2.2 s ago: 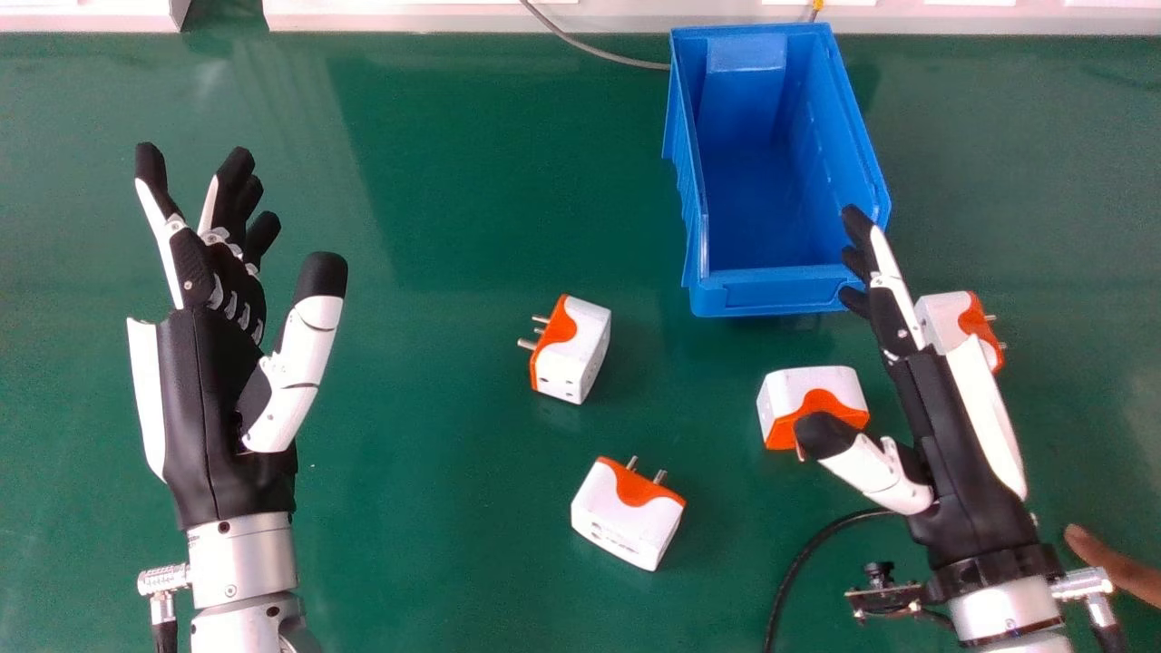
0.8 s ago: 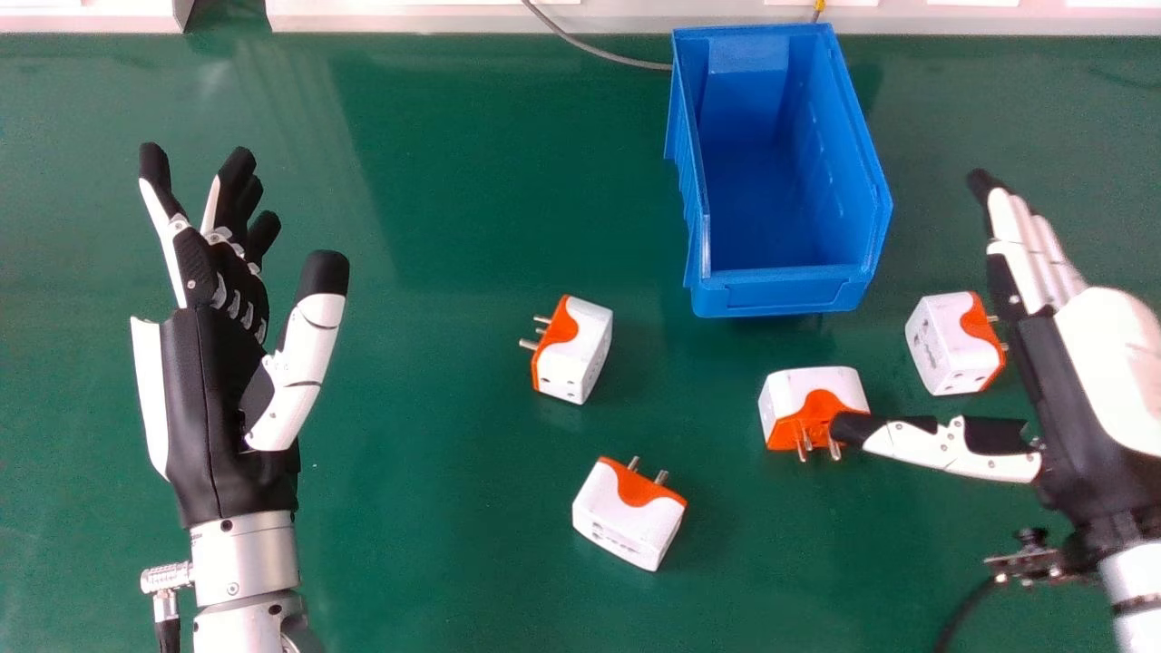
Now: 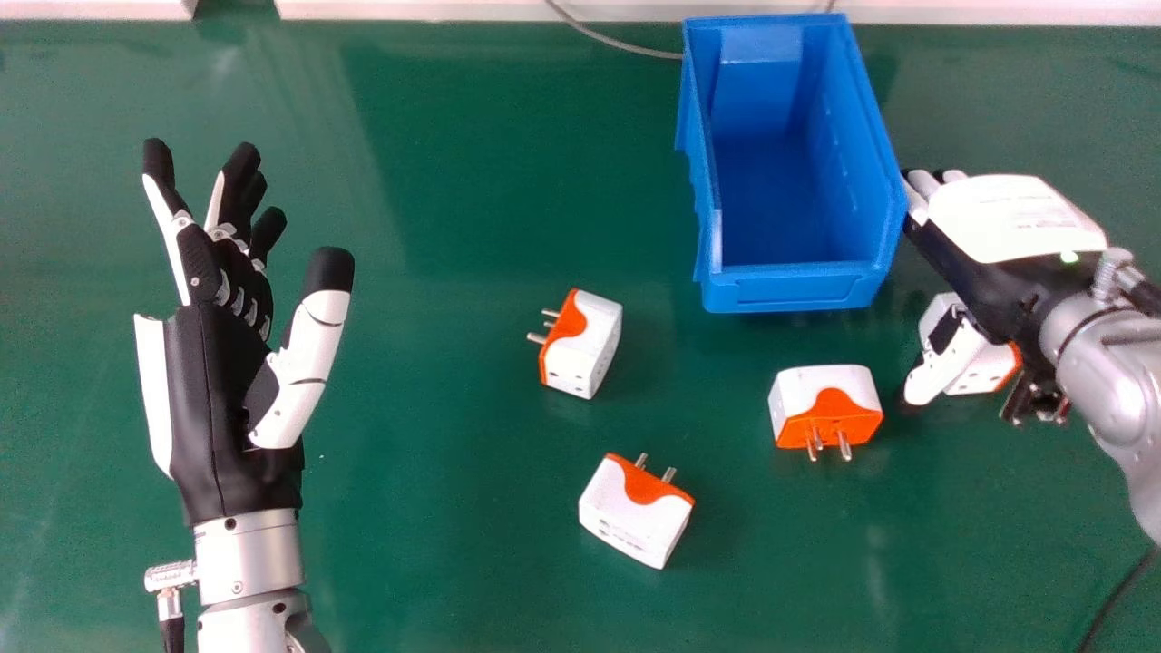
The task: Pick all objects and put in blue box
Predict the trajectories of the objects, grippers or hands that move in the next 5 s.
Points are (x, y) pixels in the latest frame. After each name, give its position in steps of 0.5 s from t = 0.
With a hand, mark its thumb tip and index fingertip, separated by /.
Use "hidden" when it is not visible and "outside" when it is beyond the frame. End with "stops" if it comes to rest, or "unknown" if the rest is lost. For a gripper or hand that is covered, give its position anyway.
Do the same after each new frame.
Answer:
white and orange plug adapter: (969, 343) (977, 335) (982, 331) (987, 325) (1001, 298) (1038, 206) (1017, 97) (876, 36) (778, 63) (773, 127) (752, 153)
right robot hand: (909, 401)/(902, 180) (961, 401)/(904, 216) (978, 403)/(910, 228) (971, 386)/(929, 254) (970, 343)/(958, 263) (995, 262)/(995, 164) (959, 164)/(972, 60) (822, 107)/(830, 4) (749, 129)/(734, 25) (739, 128)/(774, 18) (752, 172)/(847, 0)

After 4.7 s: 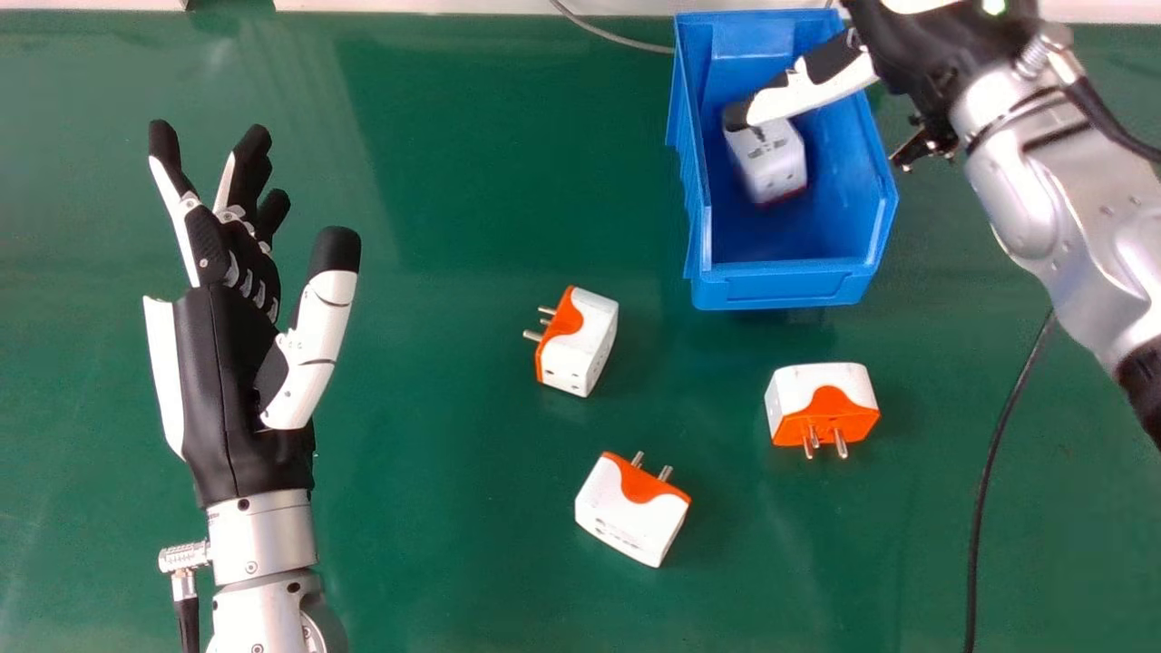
white and orange plug adapter: (767, 158) (742, 151) (733, 157) stops
white and orange plug adapter: (822, 404) (822, 406) (806, 404) (794, 399) (808, 443) (821, 477) (822, 477) (819, 478) (808, 471) (800, 464) (804, 451)
left robot hand: (339, 236)/(161, 129) (350, 252)/(176, 143) (347, 259)/(174, 152) (343, 263)/(171, 157) (344, 260)/(172, 149) (345, 252)/(172, 141) (346, 246)/(174, 134) (351, 246)/(179, 132) (349, 248)/(175, 134) (346, 250)/(172, 138) (345, 256)/(171, 144)
right robot hand: (729, 118)/(798, 0) (767, 209)/(880, 0) (758, 436)/(800, 212) (764, 536)/(736, 324) (770, 497)/(736, 368) (765, 487)/(742, 399) (764, 416)/(745, 314) (830, 540)/(798, 427) (827, 592)/(782, 404) (809, 599)/(759, 356) (828, 614)/(774, 360)

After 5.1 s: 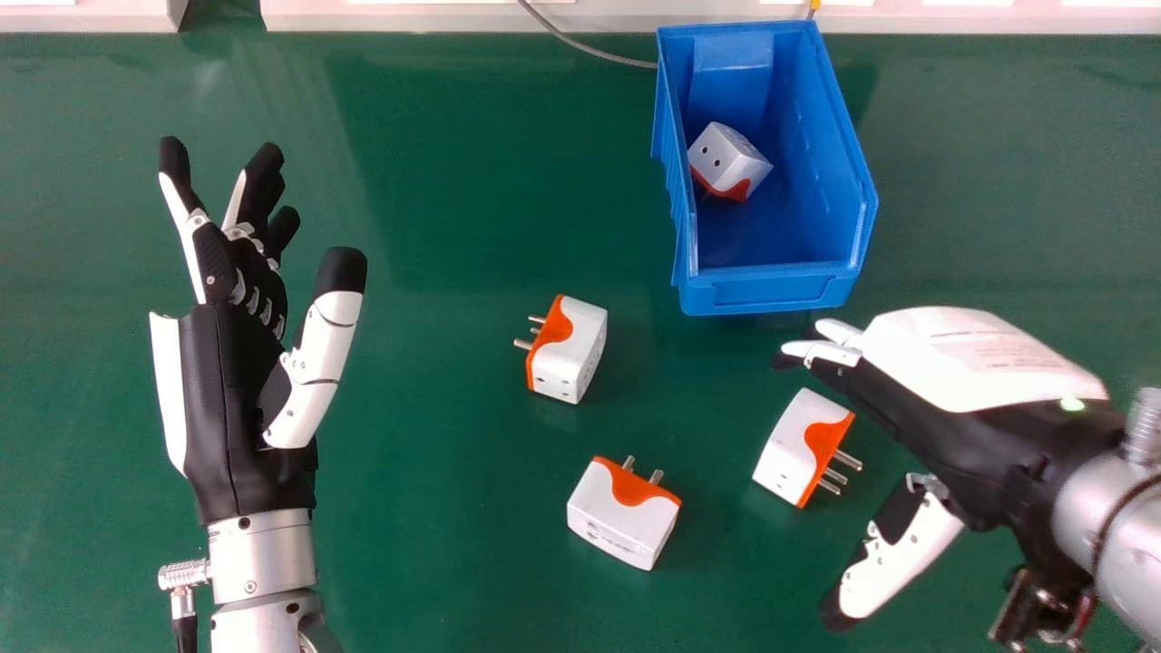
white and orange plug adapter: (805, 448) (802, 448) (803, 448) (801, 437) (799, 399) (796, 348) (802, 137) (741, 64) (749, 144) (743, 232) (742, 235)
left robot hand: (345, 258)/(171, 145) (341, 256)/(167, 147) (338, 247)/(164, 137) (335, 242)/(164, 132) stops
right robot hand: (833, 619)/(778, 361) (836, 606)/(786, 337) (805, 572)/(756, 356) (784, 522)/(755, 387) (763, 467)/(748, 363) (737, 417)/(726, 296) (723, 213)/(727, 69) (677, 136)/(680, 8) (692, 145)/(716, 14) (656, 213)/(701, 61) (619, 395)/(617, 214)

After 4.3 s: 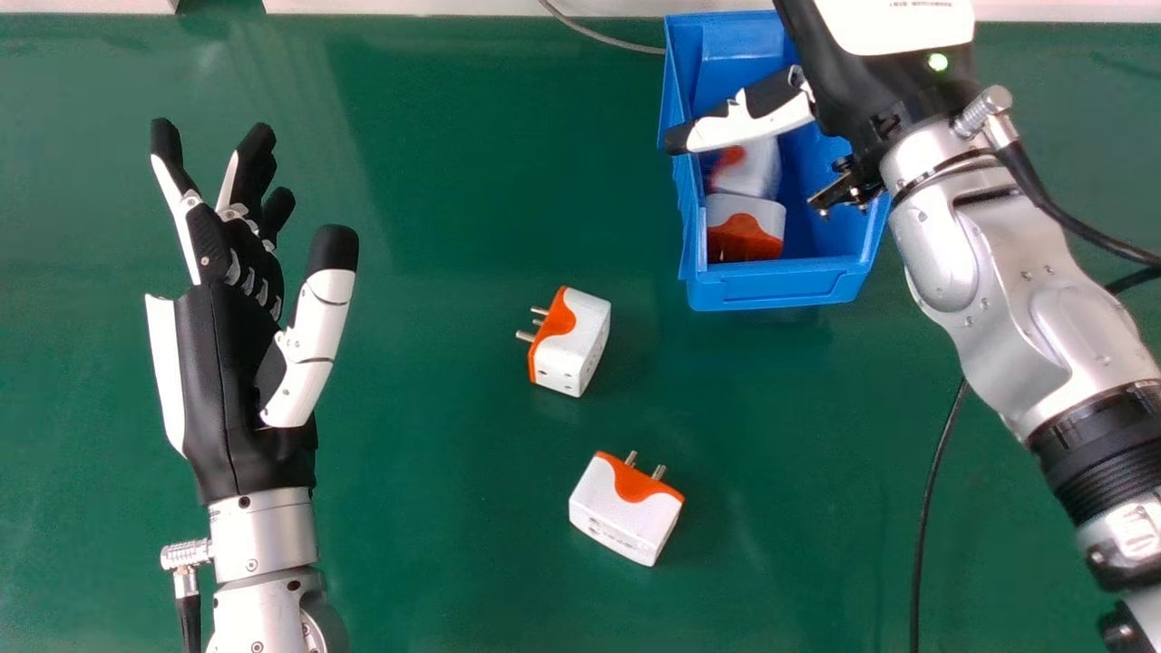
white and orange plug adapter: (626, 508) (625, 509) (625, 510) (625, 507) (623, 520) (612, 541) (646, 436) (713, 257) (758, 98) (746, 52) (759, 60)
right robot hand: (671, 140)/(735, 0) (634, 322)/(650, 153) (596, 505)/(566, 306) (576, 650)/(505, 426) (626, 645)/(550, 467) (623, 636)/(566, 502) (634, 524)/(605, 390) (679, 345)/(677, 197) (711, 184)/(734, 48) (705, 132)/(721, 1) (724, 135)/(731, 6)

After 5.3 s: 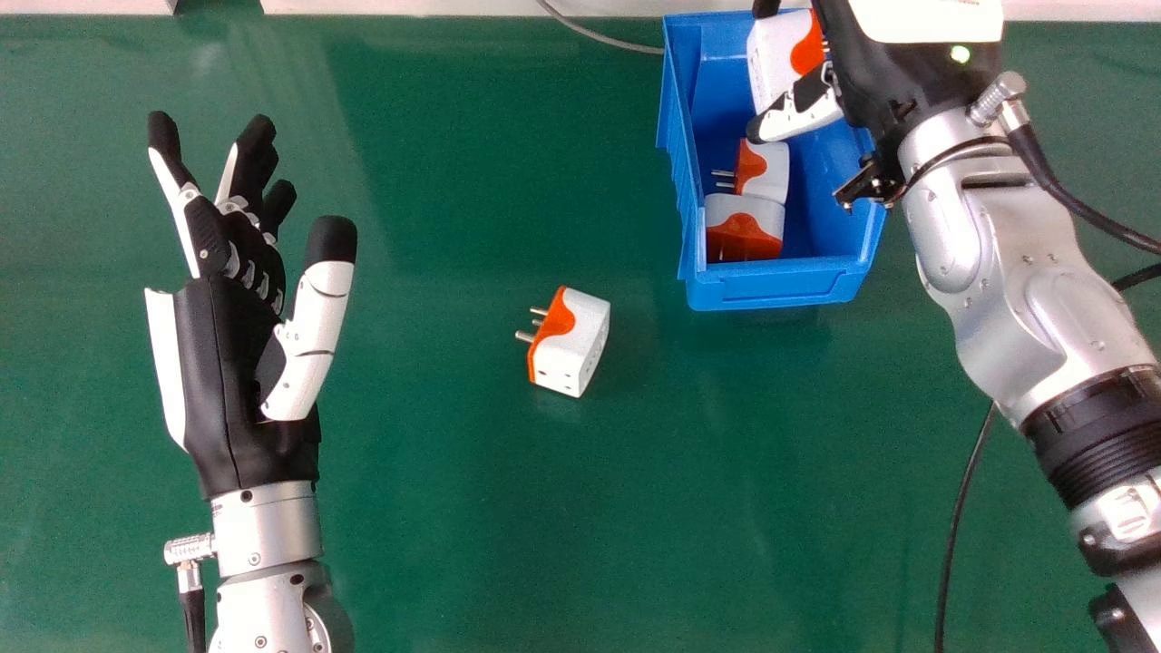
white and orange plug adapter: (760, 170) (769, 175) (777, 180) (783, 185) stops
white and orange plug adapter: (787, 60) (765, 91) (743, 122) (725, 147) stops
white and orange plug adapter: (568, 341) (568, 342) (569, 342) (569, 343) (567, 345) (565, 348) (568, 372) (593, 412) stops
right robot hand: (753, 132)/(762, 11) (716, 184)/(735, 7) (679, 235)/(707, 3) (632, 320)/(652, 38) (560, 494)/(509, 197) (544, 481)/(481, 234) (550, 473)/(479, 299) (540, 452)/(510, 356) (517, 431)/(496, 343) (528, 436)/(493, 318) (624, 551)/(539, 328)

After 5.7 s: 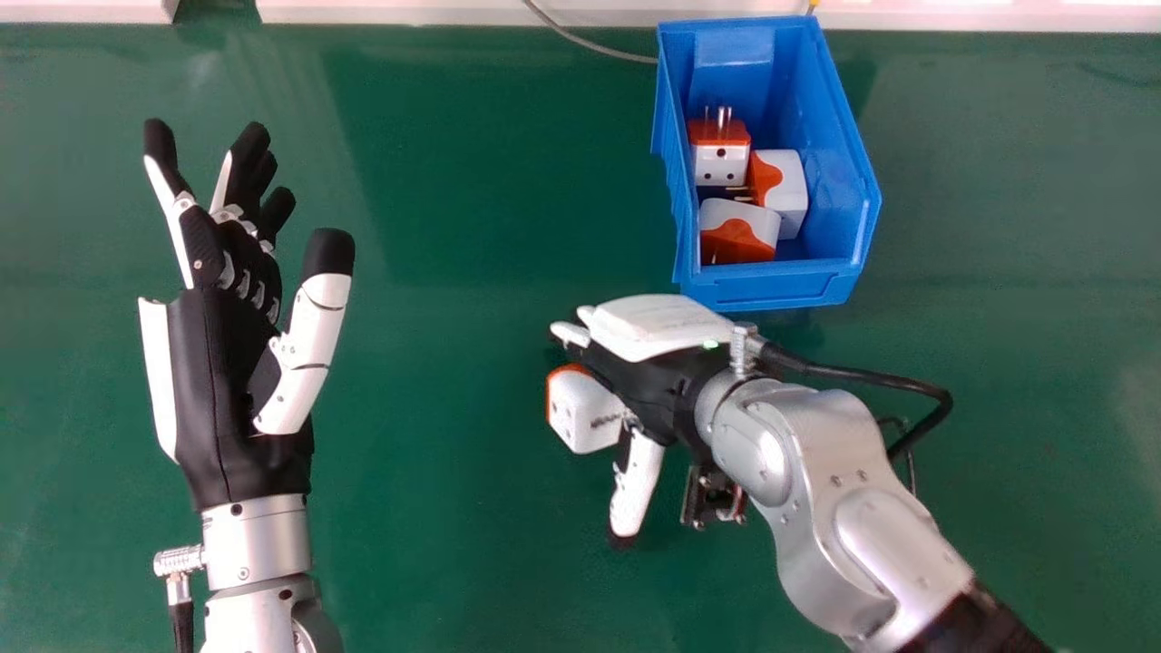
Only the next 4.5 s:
white and orange plug adapter: (591, 406) (577, 407) (575, 387) (609, 296) (699, 187) (752, 120) (758, 179) (763, 194) stops
right robot hand: (620, 539)/(557, 339) (586, 483)/(546, 357) (560, 457)/(535, 347) (583, 368)/(568, 251) (661, 249)/(669, 138) (705, 177)/(724, 70) (708, 199)/(751, 25) (690, 204)/(768, 3) (775, 208)/(857, 45) (886, 215)/(964, 101)

